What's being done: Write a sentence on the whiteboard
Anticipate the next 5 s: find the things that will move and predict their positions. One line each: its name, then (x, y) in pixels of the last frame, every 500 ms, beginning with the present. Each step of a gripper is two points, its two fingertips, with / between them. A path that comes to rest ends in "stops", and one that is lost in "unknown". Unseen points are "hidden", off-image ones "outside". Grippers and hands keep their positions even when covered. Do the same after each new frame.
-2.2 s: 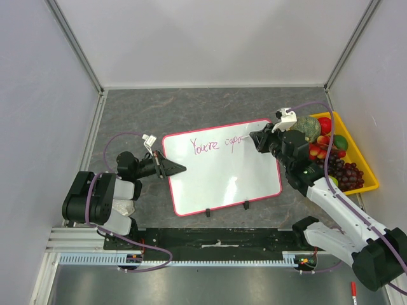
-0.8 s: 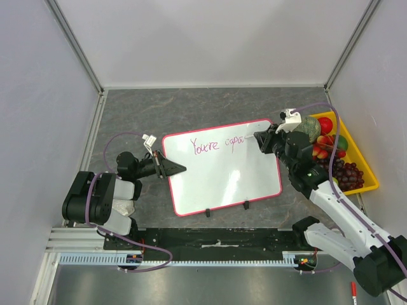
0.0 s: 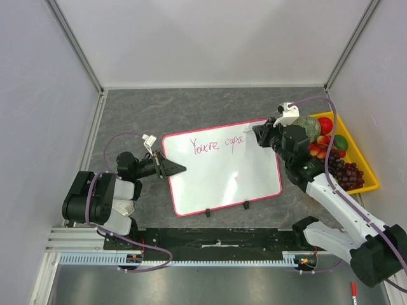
white marker pen: (254, 128) (255, 134) (254, 137) (255, 134) (256, 134) (257, 137) (255, 135) (261, 128) (261, 128) (261, 132) (261, 139)
robot's right gripper: (256, 127)/(257, 127) (255, 133)/(257, 132) (254, 137)/(256, 136) (255, 131)/(257, 131) (258, 132)/(259, 131) (256, 136)/(258, 135) (256, 133)/(258, 133) (262, 126)/(264, 126) (262, 126)/(264, 126) (261, 131)/(263, 131) (261, 137)/(263, 137)

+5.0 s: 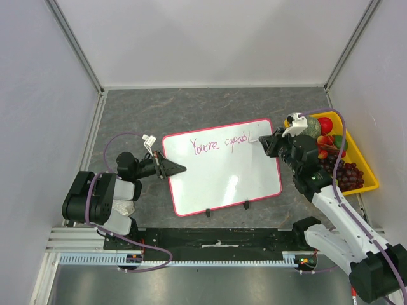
white marker pen: (261, 139) (263, 135) (262, 133) (263, 134) (265, 133) (264, 131) (263, 130) (262, 133) (263, 138) (266, 137) (269, 137)
robot's right gripper: (261, 138)/(263, 137) (264, 133)/(266, 133) (264, 132)/(265, 132) (265, 132)/(267, 132) (267, 131)/(269, 131) (267, 130)/(269, 131) (264, 128)/(266, 129) (263, 131)/(265, 131) (265, 136)/(266, 136) (267, 135)/(269, 135) (271, 135)/(273, 135)

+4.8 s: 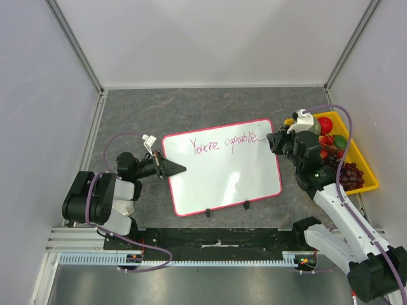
white marker pen: (268, 137) (270, 137) (268, 141) (266, 144) (264, 145) (263, 144) (257, 143) (237, 149) (212, 159) (208, 161) (205, 162)
robot's right gripper: (270, 135)/(272, 135) (271, 135)/(273, 135) (270, 141)/(272, 141) (266, 142)/(268, 142) (265, 143)/(266, 143) (264, 143)/(265, 142) (261, 140)/(263, 140) (233, 147)/(235, 147) (211, 158)/(213, 157) (207, 159)/(209, 158) (206, 160)/(207, 159)

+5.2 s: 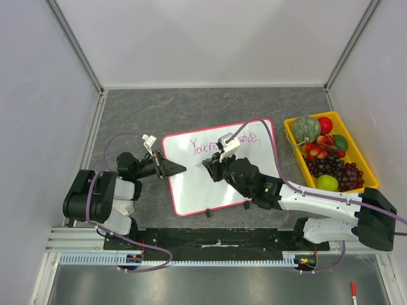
white marker pen: (205, 163) (204, 164) (206, 165) (204, 166) (206, 164) (208, 162) (209, 161) (213, 159) (213, 156) (211, 157) (212, 161)
robot's right gripper: (204, 160)/(206, 160) (204, 162)/(206, 161) (206, 164)/(208, 163) (204, 165)/(206, 164) (209, 156)/(211, 155) (209, 158)/(211, 157) (209, 158)/(211, 158) (214, 157)/(216, 157) (214, 155)/(216, 155) (211, 154)/(213, 153) (213, 159)/(214, 159)

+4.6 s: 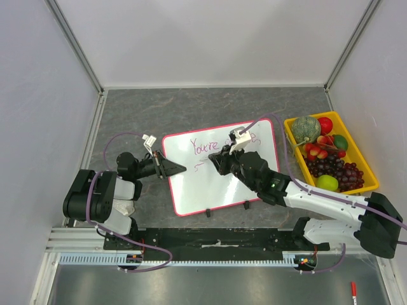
white marker pen: (211, 157) (212, 163) (214, 166) (217, 165) (218, 160) (217, 160) (219, 163) (218, 165) (217, 161) (219, 158) (221, 159)
robot's right gripper: (211, 154)/(213, 154) (213, 161)/(215, 160) (214, 164)/(216, 163) (218, 163)/(219, 162) (217, 157)/(218, 156) (218, 157)/(219, 157) (219, 160)/(221, 160) (219, 163)/(220, 162) (217, 159)/(219, 158) (220, 155)/(221, 155) (222, 157)/(223, 156)

